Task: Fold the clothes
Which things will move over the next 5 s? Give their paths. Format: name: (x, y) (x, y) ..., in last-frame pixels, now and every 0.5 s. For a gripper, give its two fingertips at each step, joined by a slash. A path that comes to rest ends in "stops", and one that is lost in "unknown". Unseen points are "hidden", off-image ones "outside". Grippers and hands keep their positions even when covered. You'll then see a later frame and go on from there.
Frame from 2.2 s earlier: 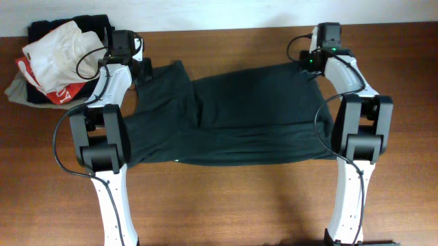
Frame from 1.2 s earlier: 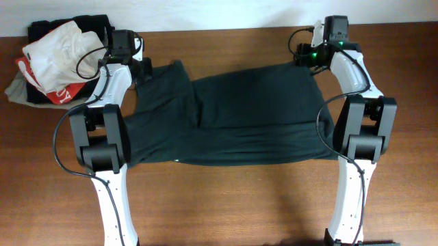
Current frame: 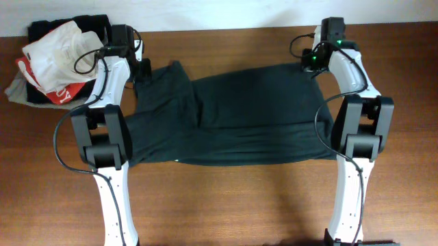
dark green T-shirt: (229, 118) (229, 118) (229, 118) (230, 118) (231, 119) (232, 122) (232, 130) (230, 138) (230, 142) stops
robot's left gripper: (143, 75)/(143, 75) (143, 76)/(143, 76) (143, 75)/(143, 75) (143, 81)/(143, 81) (128, 68)/(128, 68) (121, 100)/(121, 100) (110, 124)/(110, 124) (121, 157)/(121, 157) (111, 161)/(133, 157) (148, 138)/(163, 135) (180, 142)/(180, 142)
robot's right gripper: (309, 64)/(310, 64) (300, 63)/(316, 65) (292, 63)/(307, 63) (302, 66)/(302, 66) (326, 55)/(327, 55) (331, 75)/(331, 75) (338, 85)/(338, 85) (347, 115)/(348, 115) (332, 118)/(357, 123) (329, 115)/(355, 122) (325, 117)/(350, 124)

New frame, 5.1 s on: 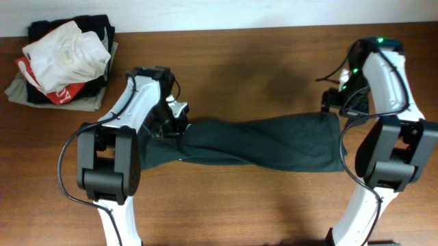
dark green T-shirt: (231, 143) (227, 145) (226, 142) (220, 142) (216, 142) (215, 142) (221, 141) (237, 139) (219, 141) (214, 141) (214, 141)
robot's left gripper: (180, 145)/(180, 145) (159, 154)/(159, 154) (141, 155)/(143, 155) (124, 151)/(131, 149) (109, 138)/(141, 130) stops
robot's right gripper: (321, 121)/(344, 127) (313, 138)/(313, 138) (316, 132)/(316, 133) (331, 103)/(352, 109) (329, 121)/(353, 135) (306, 135)/(320, 146) (314, 145)/(314, 145) (333, 124)/(333, 124) (284, 129)/(284, 129) (262, 134)/(262, 134) (241, 137)/(258, 136)

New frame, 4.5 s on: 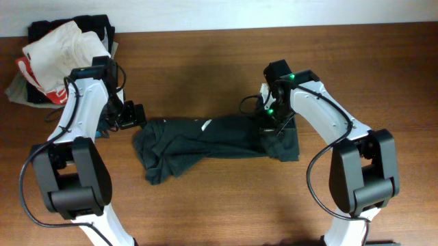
robot's left gripper: (111, 136)/(142, 127) (111, 136)/(142, 127) (111, 137)/(142, 128) (111, 137)/(142, 128) (111, 137)/(142, 128) (111, 136)/(142, 127) (120, 135)/(150, 125) (118, 146)/(142, 131) (139, 149)/(157, 135) (158, 149)/(175, 137) (163, 152)/(164, 151)
robot's right gripper: (262, 134)/(262, 134) (241, 137)/(258, 136) (275, 127)/(305, 132) (262, 134)/(271, 134) (242, 148)/(244, 148) (256, 122)/(265, 122) (288, 120)/(316, 126) (292, 118)/(320, 125) (301, 116)/(328, 124) stops

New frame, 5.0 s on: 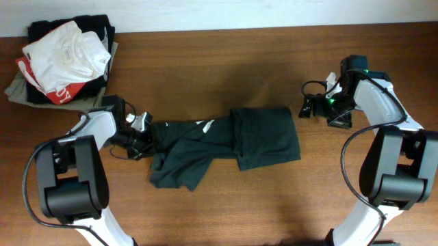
dark green T-shirt: (224, 143) (178, 142) (190, 141) (206, 140) (217, 139) (225, 137) stops
robot's left gripper: (165, 151)/(165, 151) (118, 137)/(118, 137) (157, 114)/(157, 114) (209, 117)/(209, 117) (236, 121)/(237, 122) (230, 124)/(249, 127) (243, 128)/(246, 128) (250, 147)/(250, 147) (252, 153)/(252, 153) (237, 116)/(237, 116) (254, 153)/(254, 153)

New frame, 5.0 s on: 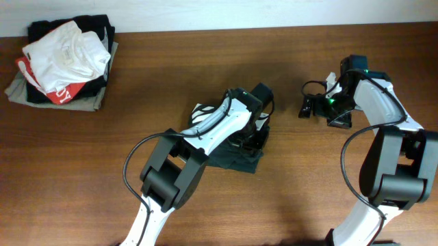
dark green T-shirt: (228, 138) (228, 138) (228, 138) (228, 138) (226, 137) (226, 137) (226, 137) (224, 137) (221, 133) (219, 135) (214, 138)
robot's left gripper: (254, 153)/(254, 153) (217, 111)/(234, 112) (204, 126)/(224, 127) (208, 140)/(229, 143) (205, 135)/(225, 136) (211, 135)/(217, 135) (213, 139)/(213, 139) (203, 137)/(215, 137) (202, 131)/(206, 131) (199, 135)/(199, 135) (186, 138)/(186, 138)

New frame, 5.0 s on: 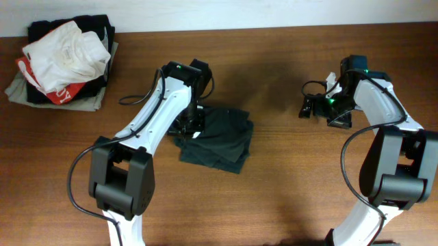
robot's left gripper: (186, 138)/(186, 138) (184, 152)/(184, 152) (185, 158)/(185, 158) (202, 119)/(202, 119) (237, 150)/(237, 150) (251, 160)/(251, 160) (213, 105)/(215, 105) (247, 140)/(247, 140) (229, 103)/(248, 108) (143, 100)/(175, 94) (158, 127)/(179, 119)

